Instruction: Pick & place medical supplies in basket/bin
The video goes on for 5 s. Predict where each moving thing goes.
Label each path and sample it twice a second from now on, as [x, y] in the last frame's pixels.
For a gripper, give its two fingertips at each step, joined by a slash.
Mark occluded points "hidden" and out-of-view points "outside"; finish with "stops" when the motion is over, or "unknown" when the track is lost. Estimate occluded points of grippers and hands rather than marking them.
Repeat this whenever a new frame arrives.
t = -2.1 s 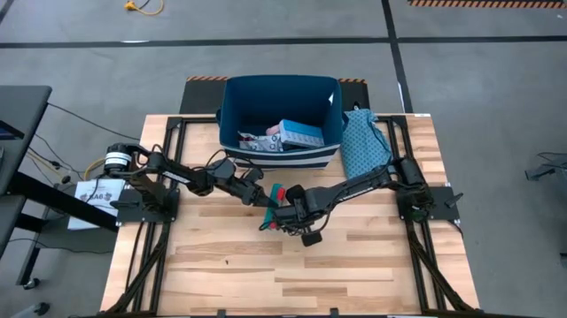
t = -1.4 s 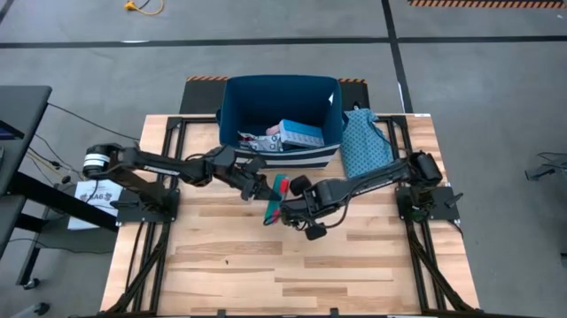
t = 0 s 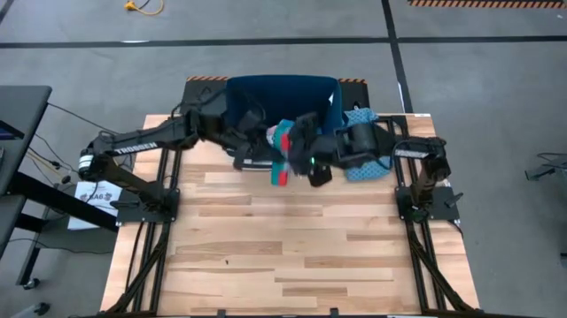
teal case with red latches: [282, 155] [288, 141] [293, 127] [296, 119] [292, 115] [279, 110] [263, 115] [256, 128] stops
robot's left gripper: [289, 167]/[289, 167] [293, 120]/[293, 120] [303, 113]/[303, 113] [304, 117]/[304, 117] [301, 113]/[302, 113] [285, 108]/[286, 110] [267, 115]/[271, 119] [263, 129]/[267, 133] [262, 122]/[269, 133] [264, 129]/[266, 144] [261, 111]/[259, 127]
robot's right gripper: [296, 144]/[296, 144] [295, 108]/[295, 108] [298, 100]/[298, 100] [299, 107]/[299, 107] [299, 105]/[299, 105] [303, 99]/[303, 99] [312, 96]/[312, 96] [316, 102]/[316, 102] [316, 104]/[316, 104] [319, 107]/[319, 107] [322, 108]/[322, 108]

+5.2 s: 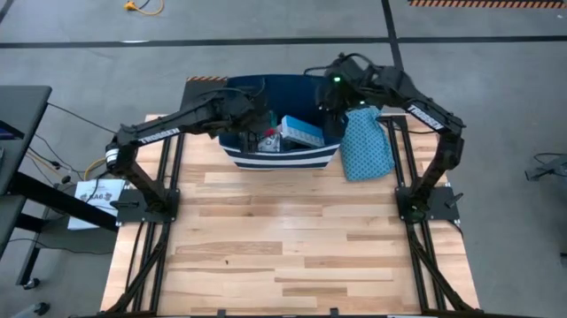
robot's left gripper: [261, 110]/[261, 127] [251, 121]/[250, 141] [224, 145]/[222, 161] [217, 161]/[217, 175] [218, 163]/[218, 173] [216, 159]/[219, 169] [219, 165]/[222, 175] stops
robot's right gripper: [321, 107]/[321, 107] [328, 115]/[328, 115] [350, 148]/[350, 148] [368, 162]/[368, 162] [364, 170]/[364, 170] [362, 170]/[362, 170] [361, 171]/[361, 171] [355, 180]/[355, 180] stops

